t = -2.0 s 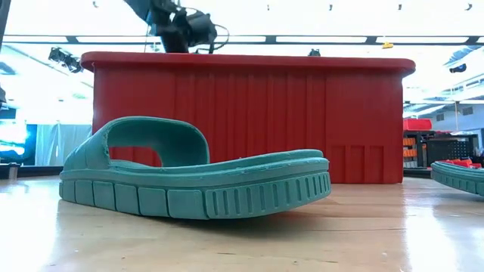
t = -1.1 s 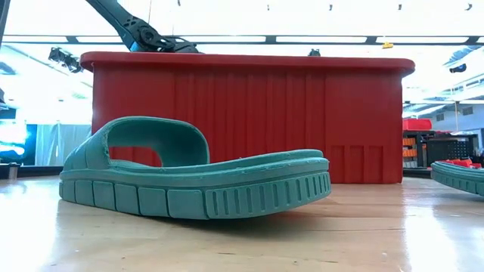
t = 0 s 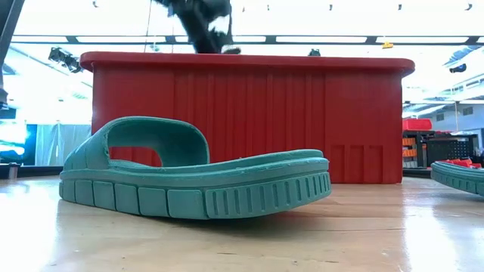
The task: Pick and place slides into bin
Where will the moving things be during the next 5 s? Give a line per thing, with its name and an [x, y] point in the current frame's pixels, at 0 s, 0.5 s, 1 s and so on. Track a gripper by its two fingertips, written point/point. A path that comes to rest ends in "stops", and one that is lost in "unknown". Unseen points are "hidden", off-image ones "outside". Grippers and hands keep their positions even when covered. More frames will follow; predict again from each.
teal slide sandal: [473, 178] [473, 178] [473, 178] [473, 178] hidden hidden hidden [307, 38] [306, 58] hidden hidden
robot's left gripper: [222, 86]/[232, 85] outside outside outside outside outside outside outside outside outside outside
robot's right gripper: outside outside outside outside outside outside outside [284, 44]/[283, 43] [289, 116]/[288, 115] [294, 128]/[290, 125] [297, 129]/[289, 121]

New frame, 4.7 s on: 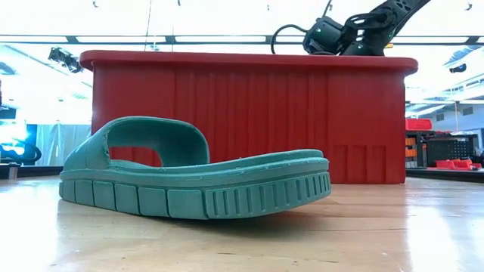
teal slide sandal: [192, 174] [192, 174] [192, 174] [192, 174] [192, 174] [192, 174] [184, 175] [191, 147] [239, 8] [243, 9] [244, 57]
robot's left gripper: outside outside outside outside [153, 95]/[187, 94] [157, 128]/[179, 133] [149, 142]/[163, 148] [174, 104]/[175, 104] outside outside [209, 51]/[210, 51]
robot's right gripper: [295, 129]/[288, 123] [304, 111]/[296, 103] [319, 4]/[318, 7] outside [337, 2]/[331, 7] [337, 2]/[331, 7] [337, 2]/[331, 7] [337, 2]/[331, 7] outside/[335, 6] [358, 10]/[353, 15] [358, 10]/[353, 16]

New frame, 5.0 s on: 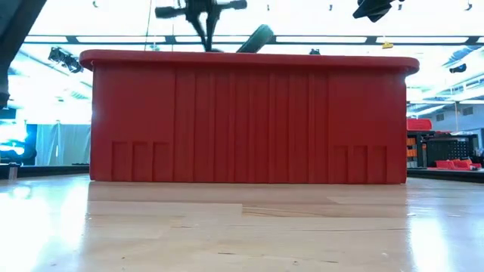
robot's left gripper: [209, 51]/[210, 51] [172, 103]/[172, 103] [177, 134]/[184, 135] [165, 117]/[187, 120] [205, 31]/[221, 24] outside outside outside outside outside outside
robot's right gripper: [358, 10]/[353, 16] [360, 12]/[355, 18] [364, 15]/[359, 21] [364, 15]/[359, 21] outside/[388, 3] outside outside outside outside outside outside

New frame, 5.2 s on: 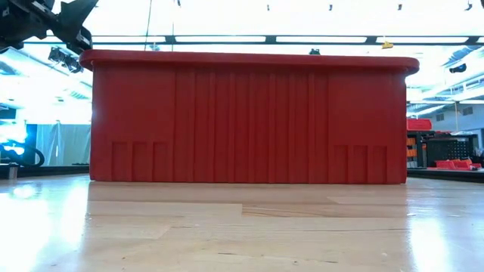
robot's right gripper: outside outside outside [395, 7]/[386, 19] [388, 15]/[381, 26] [386, 24]/[379, 32] [398, 5]/[388, 14] outside outside outside outside/[462, 13]

